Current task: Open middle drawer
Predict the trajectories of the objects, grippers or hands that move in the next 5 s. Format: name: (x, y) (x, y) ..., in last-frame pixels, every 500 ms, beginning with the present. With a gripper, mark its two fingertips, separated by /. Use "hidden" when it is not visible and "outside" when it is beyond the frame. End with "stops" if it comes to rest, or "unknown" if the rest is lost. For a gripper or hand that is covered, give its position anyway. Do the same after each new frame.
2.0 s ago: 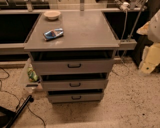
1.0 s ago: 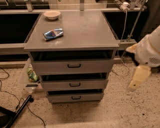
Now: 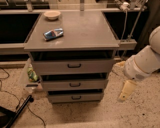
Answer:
robot gripper: (114, 65)/(120, 101) (111, 72)/(116, 107) (107, 76)/(112, 110) (103, 78)/(109, 112) (100, 81)/(105, 115) (97, 84)/(102, 117) (93, 86)/(98, 118) (91, 86)/(97, 117) (88, 86)/(94, 116) (85, 85)/(90, 114) (85, 85)/(89, 113)

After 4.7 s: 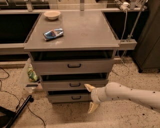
robot gripper: (84, 85)/(88, 113) (85, 85)/(89, 113) (85, 85)/(88, 112) (87, 84)/(88, 110) (88, 83)/(87, 108) (87, 81)/(87, 105) (86, 79)/(86, 102) (86, 78)/(87, 100) (86, 77)/(87, 101) (86, 78)/(87, 102) (85, 82)/(88, 106)

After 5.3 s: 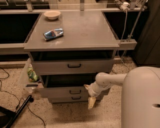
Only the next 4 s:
grey drawer with black handle: (74, 86) (74, 86) (74, 86) (74, 88) (74, 89) (74, 90) (74, 93) stops
robot gripper: (84, 85)/(89, 109) (84, 85)/(89, 110) (83, 86)/(88, 111) (82, 88)/(88, 113) (82, 90)/(89, 115) (83, 93)/(90, 119) (87, 100)/(94, 127) (86, 98)/(93, 126) (86, 98)/(92, 126)

